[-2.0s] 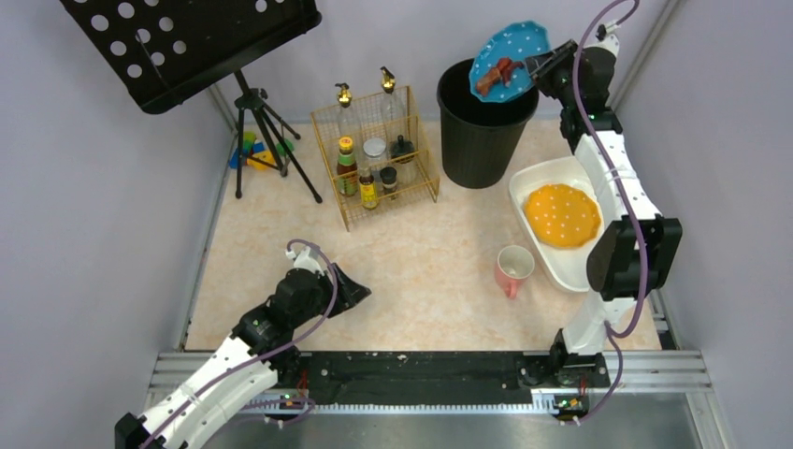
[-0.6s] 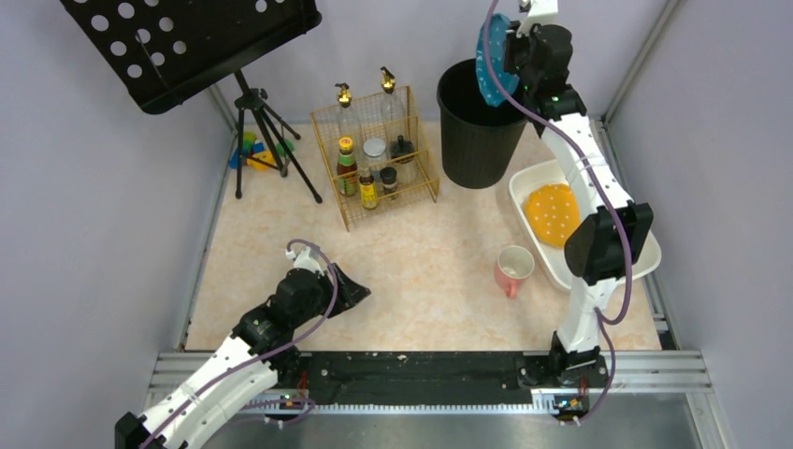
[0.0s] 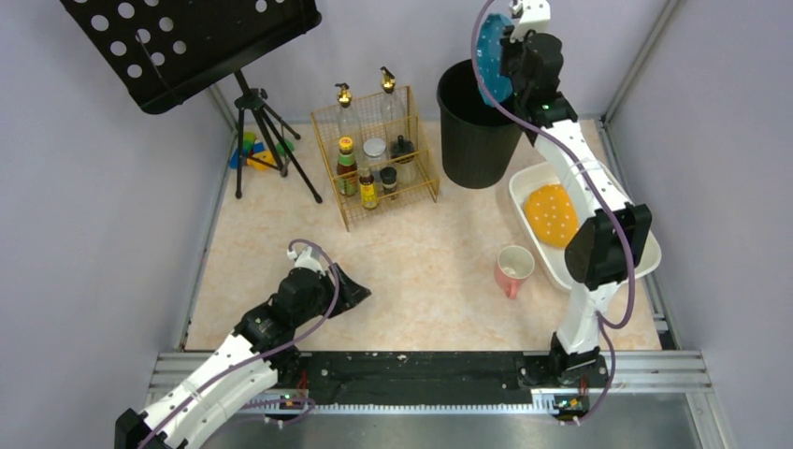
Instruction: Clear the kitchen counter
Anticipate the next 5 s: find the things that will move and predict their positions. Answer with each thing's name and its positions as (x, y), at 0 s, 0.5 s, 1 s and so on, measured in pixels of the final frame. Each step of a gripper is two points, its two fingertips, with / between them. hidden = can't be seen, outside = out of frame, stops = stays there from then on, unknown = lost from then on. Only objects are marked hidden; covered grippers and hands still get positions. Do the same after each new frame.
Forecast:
blue dotted plate: (496, 60) (542, 32) (604, 95) (598, 172) (579, 196) (568, 206) (564, 205) stops
robot's right gripper: (504, 42)/(513, 41) (569, 10)/(579, 12) (629, 84)/(638, 89) (623, 177)/(628, 184) (596, 201)/(599, 208) (591, 211)/(593, 218) (586, 210)/(588, 217) (579, 217)/(583, 233) (573, 213)/(584, 232) (568, 215)/(581, 232) (565, 220)/(578, 239)

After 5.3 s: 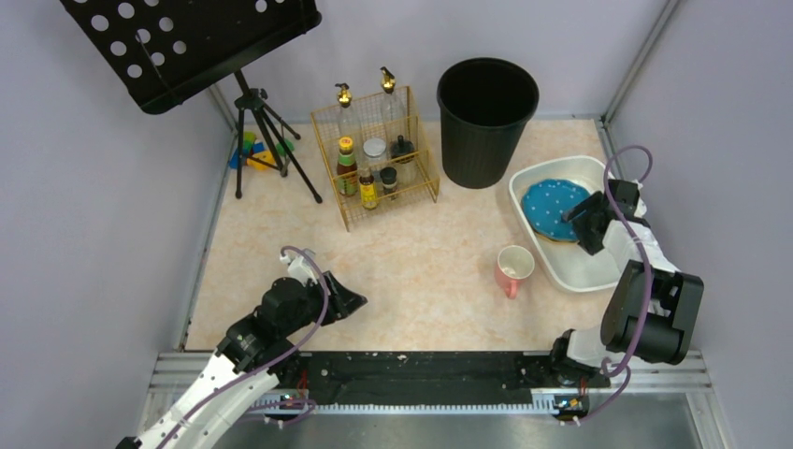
pink mug: (514, 269) (514, 269) (514, 269) (513, 269) (512, 269) (508, 269) (513, 244) (546, 212) (589, 223) (602, 242) (604, 248)
robot's left gripper: (350, 304)/(365, 299) (353, 303)/(368, 297) (351, 302)/(373, 294) (355, 297)/(379, 289) (360, 295)/(384, 288) (367, 294)/(390, 288) (368, 291)/(391, 287) (371, 291)/(393, 288) (378, 289)/(399, 286) stops
robot's right gripper: (564, 221)/(579, 242) (553, 202)/(578, 228) (529, 218)/(553, 231) (521, 250)/(541, 260) (513, 262)/(533, 270) (521, 271)/(524, 272) (523, 250)/(524, 251) (566, 216)/(568, 217) (618, 234)/(620, 235) (618, 252)/(619, 253) (620, 263)/(621, 265)

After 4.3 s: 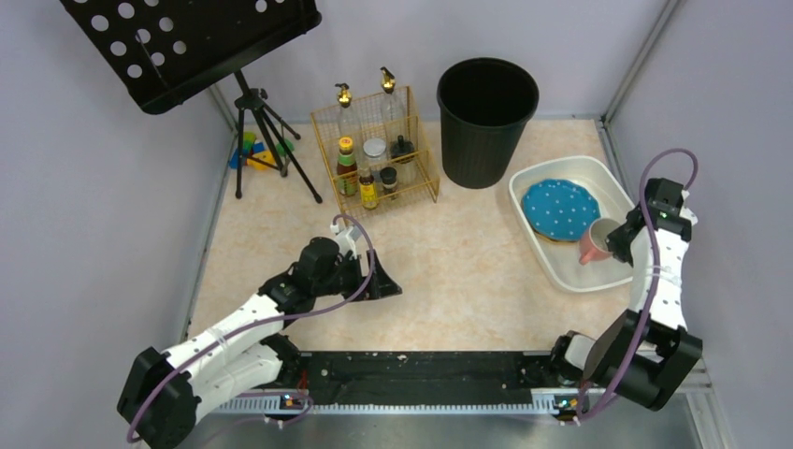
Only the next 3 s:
robot's left gripper: (379, 292)/(401, 289) (379, 292)/(401, 290) (379, 292)/(401, 290) (380, 292)/(401, 290) (382, 292)/(404, 289) (378, 279)/(403, 276) (369, 263)/(397, 258)
robot's right gripper: (615, 253)/(617, 254) (624, 261)/(625, 263) (616, 253)/(625, 266) (618, 235)/(631, 255) (604, 198)/(630, 226) (547, 176)/(581, 193) (467, 204)/(504, 198)

